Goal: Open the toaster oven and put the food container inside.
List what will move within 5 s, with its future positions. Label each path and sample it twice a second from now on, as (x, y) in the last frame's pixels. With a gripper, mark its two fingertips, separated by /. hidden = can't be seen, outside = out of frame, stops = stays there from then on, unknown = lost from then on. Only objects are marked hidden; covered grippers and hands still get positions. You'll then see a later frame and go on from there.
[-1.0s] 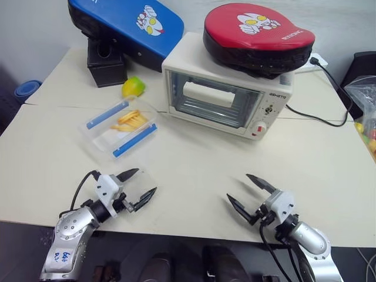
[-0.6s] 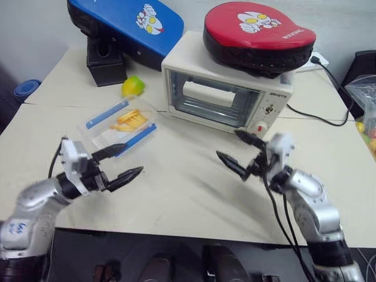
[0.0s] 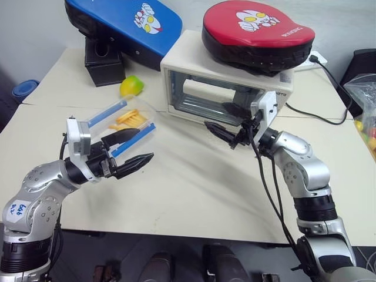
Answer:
clear food container with blue clips: (120, 129) (120, 129) (120, 129) (120, 129) (120, 129) (120, 129) (120, 129) (120, 129) (116, 126) (116, 115) (190, 118)
glass toaster oven door: (211, 100) (211, 100) (200, 121) (199, 131) (199, 141) stops
left gripper: (141, 130)/(154, 154) (145, 130)/(157, 154) (136, 112)/(145, 125) (156, 125)/(162, 133) (176, 138)/(178, 141) (153, 139)/(155, 141) (111, 135)/(113, 138) (84, 127)/(87, 131) (95, 133)/(97, 136) (90, 117)/(91, 120) (164, 104)/(165, 106)
right gripper: (223, 105)/(204, 122) (231, 103)/(211, 118) (220, 139)/(200, 161) (232, 151)/(214, 173) (244, 163)/(228, 186) (241, 149)/(226, 175) (230, 137)/(216, 167) (221, 129)/(209, 163) (233, 136)/(217, 167) (249, 137)/(229, 167) (256, 143)/(235, 169)

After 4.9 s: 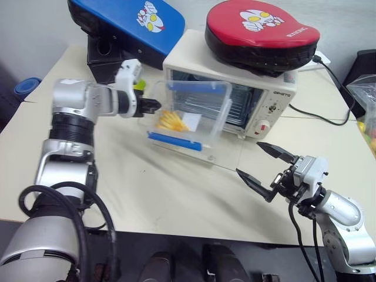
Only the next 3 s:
clear food container with blue clips: (186, 115) (207, 128) (204, 126) (209, 127) (210, 103) (207, 100) (208, 100)
left gripper: (159, 103)/(161, 106) (181, 106)/(183, 109) (142, 93)/(149, 105) (176, 140)/(177, 143) (182, 111)/(183, 113) (157, 111)/(163, 123) (132, 126)/(136, 149)
right gripper: (256, 143)/(236, 169) (256, 146)/(234, 171) (250, 155)/(233, 180) (224, 160)/(223, 162) (218, 127)/(216, 130) (232, 141)/(231, 143) (223, 159)/(222, 162)

